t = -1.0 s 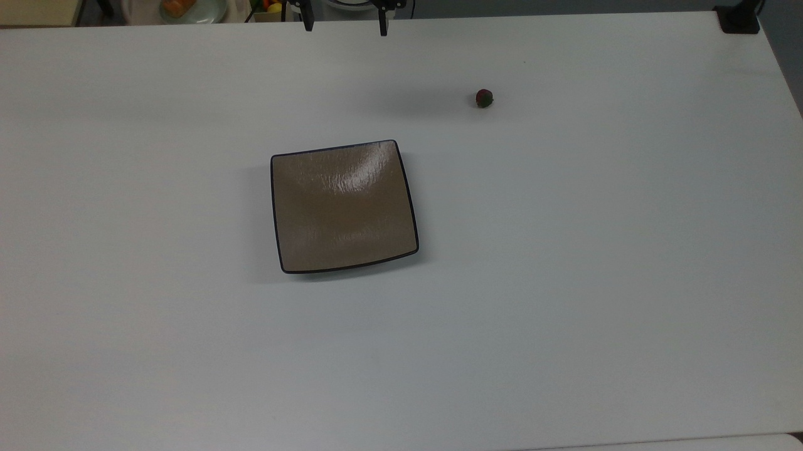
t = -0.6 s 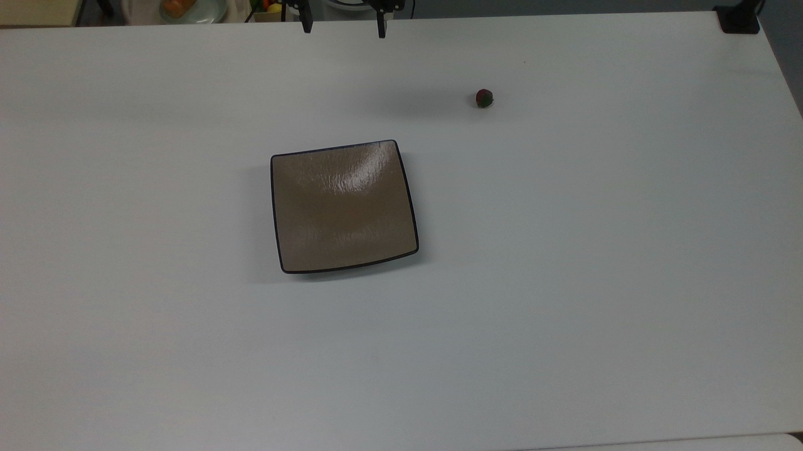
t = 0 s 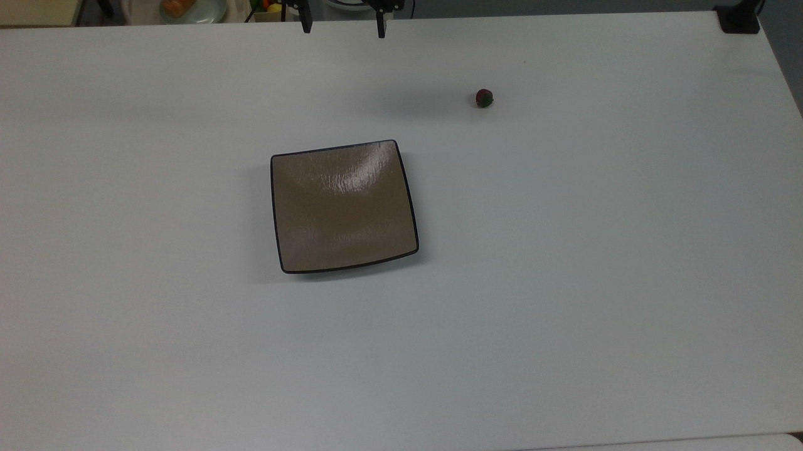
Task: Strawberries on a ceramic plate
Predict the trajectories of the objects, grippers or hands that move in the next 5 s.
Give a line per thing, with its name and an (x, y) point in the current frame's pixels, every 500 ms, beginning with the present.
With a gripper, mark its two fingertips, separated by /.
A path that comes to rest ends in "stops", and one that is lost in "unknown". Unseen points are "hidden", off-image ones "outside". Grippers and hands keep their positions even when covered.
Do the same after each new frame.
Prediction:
red strawberry: (484, 98) (484, 98) (484, 98) (484, 98) (484, 98) (484, 98) (484, 98) (486, 94) (455, 55) (388, 37) (341, 99)
gripper: (312, 32)/(378, 35) (366, 30)/(431, 19) (457, 27)/(514, 10) (463, 63)/(513, 47) (462, 86)/(507, 71) (463, 103)/(507, 89) (472, 105)/(494, 98) (477, 103)/(491, 98) (447, 59)/(465, 55) (378, 43)/(398, 40) (329, 105)/(350, 103)

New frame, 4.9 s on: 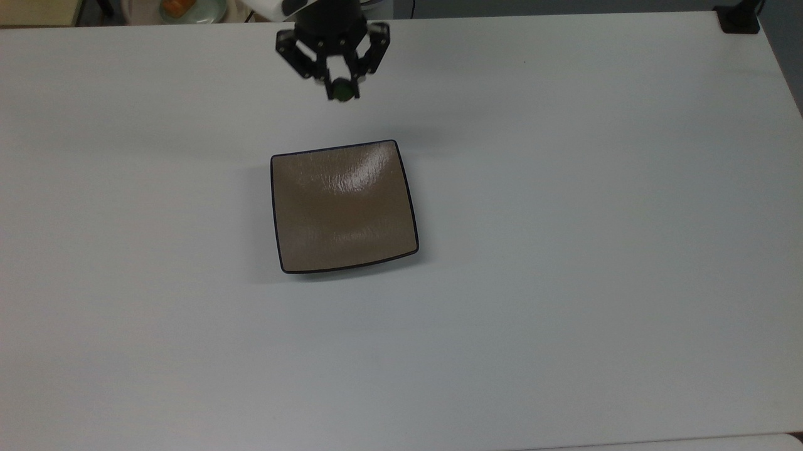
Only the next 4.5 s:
red strawberry: (343, 90) (333, 165) (335, 205) (335, 217) (339, 215) stops
gripper: (335, 95)/(356, 93) (324, 168)/(345, 167) (329, 209)/(347, 209) (319, 214)/(361, 213) (308, 196)/(366, 195) (294, 68)/(358, 67) (301, 22)/(366, 23) (317, 26)/(382, 27) (290, 56)/(357, 51) (282, 57)/(349, 53)

